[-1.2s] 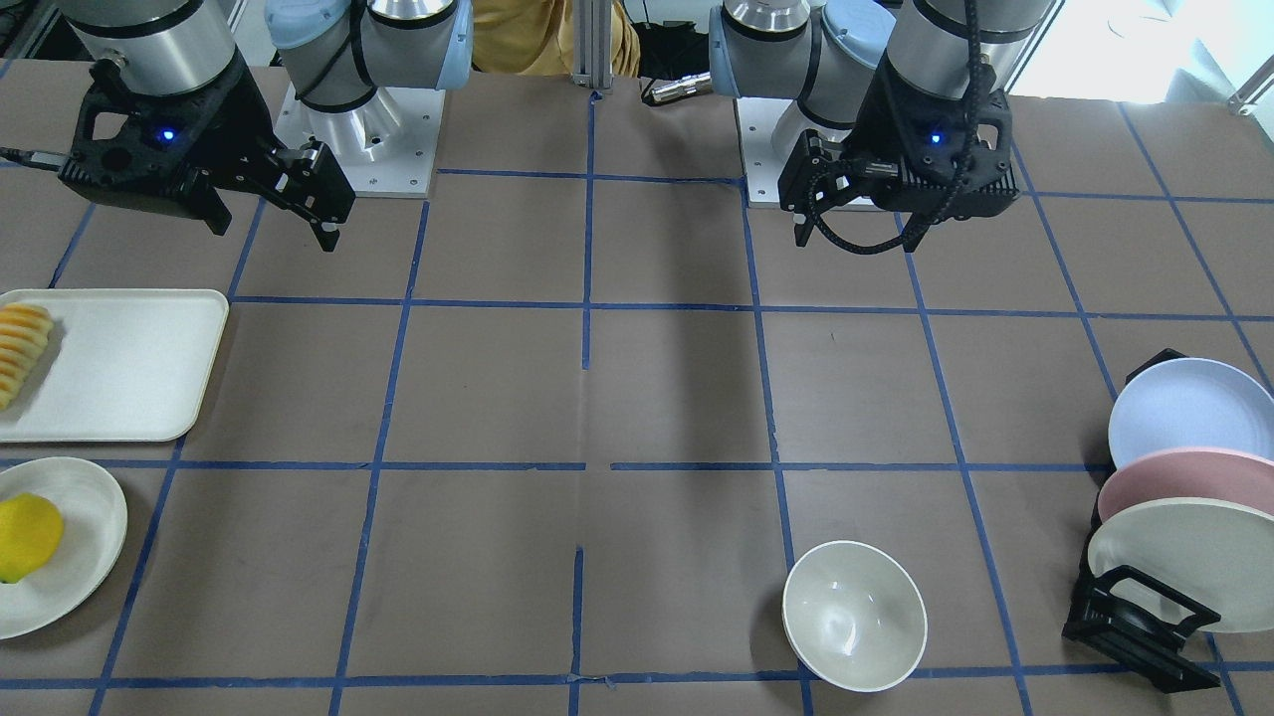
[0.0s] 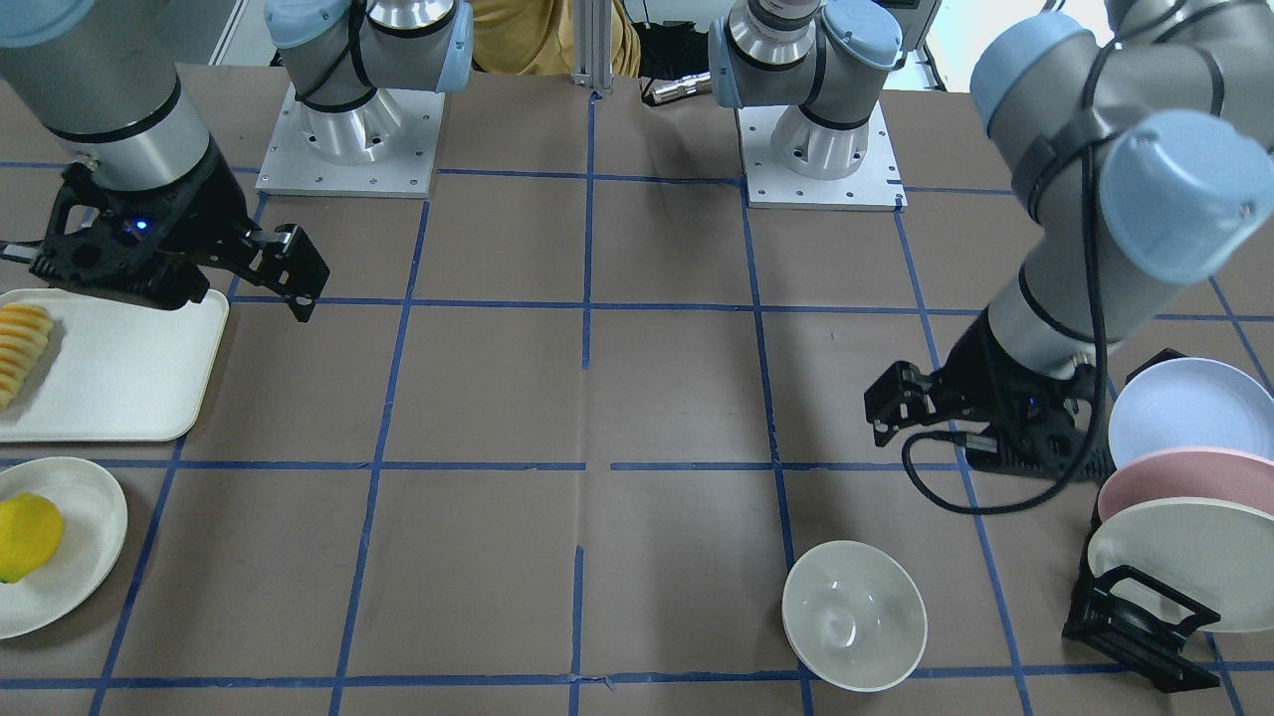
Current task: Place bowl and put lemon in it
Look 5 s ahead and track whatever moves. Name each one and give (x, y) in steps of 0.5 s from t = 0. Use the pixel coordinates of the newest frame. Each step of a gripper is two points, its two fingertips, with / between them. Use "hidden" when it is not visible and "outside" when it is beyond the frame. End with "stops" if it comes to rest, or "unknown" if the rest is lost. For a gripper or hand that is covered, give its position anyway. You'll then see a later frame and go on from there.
white bowl: (854, 615) (854, 615) (853, 613) (852, 607) (851, 601) (819, 586) (765, 564) (709, 541) (646, 500) (589, 464) (591, 467)
yellow lemon: (24, 537) (24, 537) (24, 537) (24, 537) (24, 537) (22, 526) (19, 507) (21, 488) (106, 461) (193, 437) (303, 436)
robot's left gripper: (973, 447)/(880, 436) (981, 568)/(897, 560) (957, 603)/(880, 597) (931, 605)/(869, 600) (898, 605)/(897, 605) (903, 602)/(903, 602) (899, 590)/(899, 590) (766, 544)/(766, 544) (662, 461)/(662, 461) (648, 470)/(648, 470) (680, 475)/(631, 473)
robot's right gripper: (300, 314)/(202, 295) (173, 370)/(74, 359) (67, 437)/outside (15, 488)/outside (38, 518)/outside (48, 547)/outside (34, 543)/outside (57, 503)/outside (138, 473)/(77, 472) (232, 460)/(171, 453) (349, 446)/(291, 435)

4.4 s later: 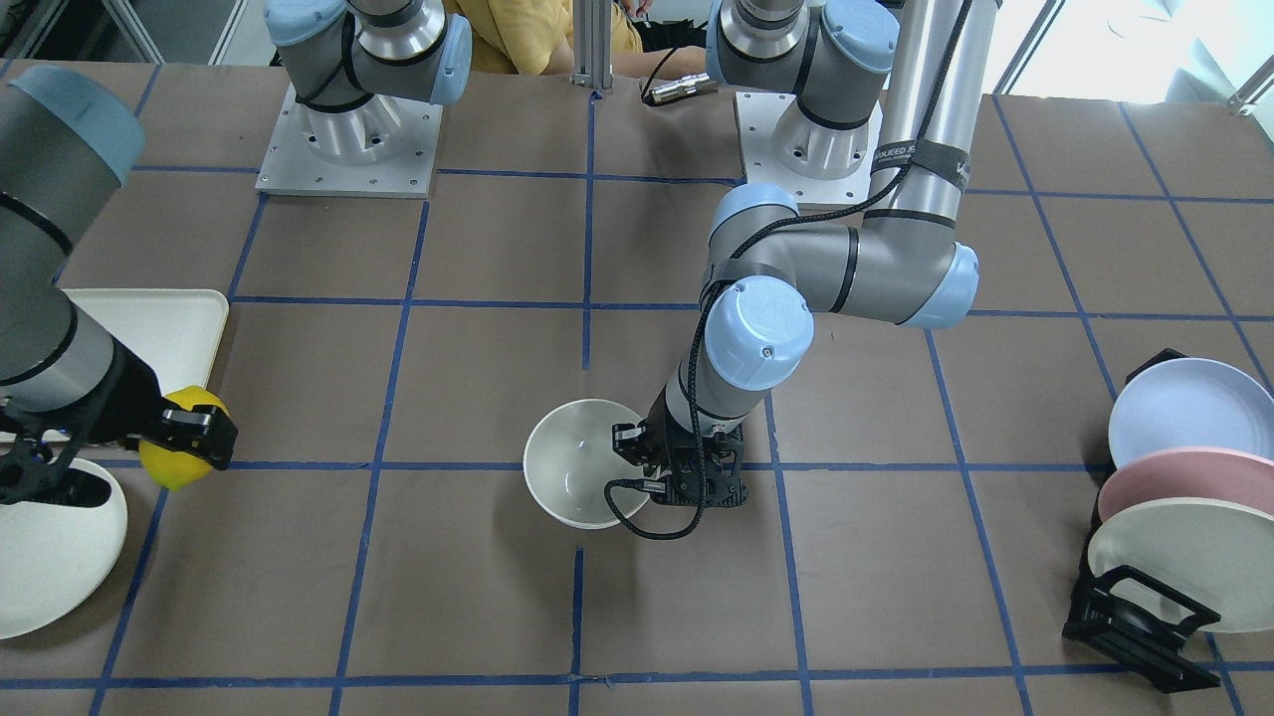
yellow lemon: (181, 438) (291, 436) (401, 434) (456, 434) hidden hidden (593, 467) stops
robot's left gripper: (649, 469)/(649, 469) (670, 475)/(631, 474) (797, 447)/(706, 437) (877, 358)/(778, 342) (881, 304)/(784, 289) (908, 292)/(809, 282) stops
robot's right gripper: (220, 461)/(159, 455) (337, 448)/(280, 437) (433, 433)/(376, 423) (542, 444)/(487, 439) (614, 458)/(563, 455) (618, 467)/(570, 465) (615, 475)/(568, 472) (615, 477)/(566, 475) (617, 473)/(542, 467) (526, 420)/(442, 407) (407, 311)/(312, 302)

